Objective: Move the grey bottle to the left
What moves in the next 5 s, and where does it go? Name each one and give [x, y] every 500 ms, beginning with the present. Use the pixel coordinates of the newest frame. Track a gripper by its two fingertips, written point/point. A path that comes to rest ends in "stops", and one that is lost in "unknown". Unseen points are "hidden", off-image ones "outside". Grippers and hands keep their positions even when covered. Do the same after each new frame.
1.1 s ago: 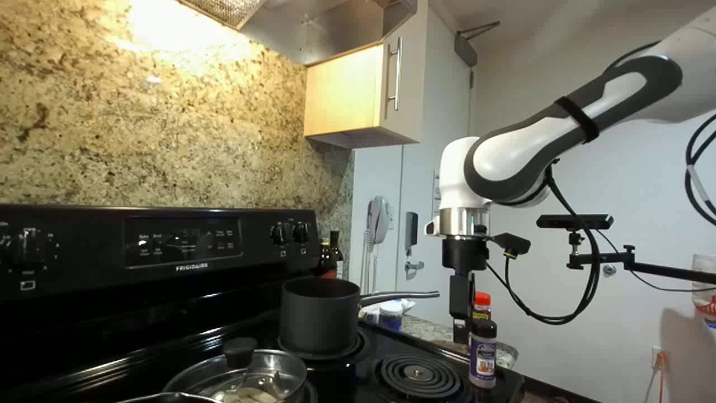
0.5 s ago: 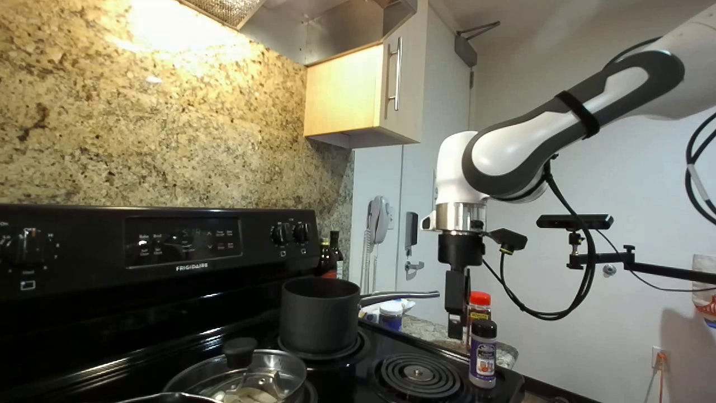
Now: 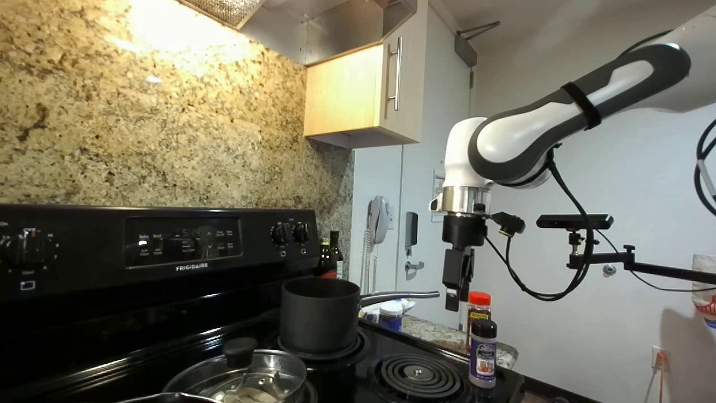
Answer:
grey spice bottle with purple label: [483, 354] [483, 354] [483, 354] [483, 354] [480, 352] [466, 350] [442, 350] [418, 350] [407, 353] [395, 347] [369, 356]
gripper: [463, 301]/[453, 310] [479, 298]/[465, 307] [494, 315]/[478, 325] [495, 329]/[485, 335] [494, 330]/[486, 335] [476, 317]/[470, 324] [454, 310]/[450, 318] [433, 318]/[431, 330] [419, 322]/[417, 335] [409, 317]/[406, 329] [384, 323]/[380, 337]

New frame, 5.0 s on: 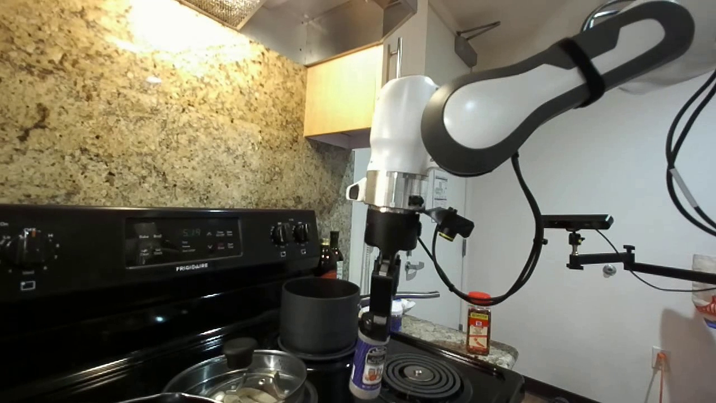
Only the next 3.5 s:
grey spice bottle with purple label: [369, 356] [350, 372] [334, 385] stops
gripper: [384, 323]/[380, 337] [356, 344]/[351, 361] [345, 347]/[339, 364] [348, 338]/[339, 362] [347, 323]/[336, 352] [360, 277]/[349, 297] [412, 263]/[403, 277] [455, 264]/[447, 277]

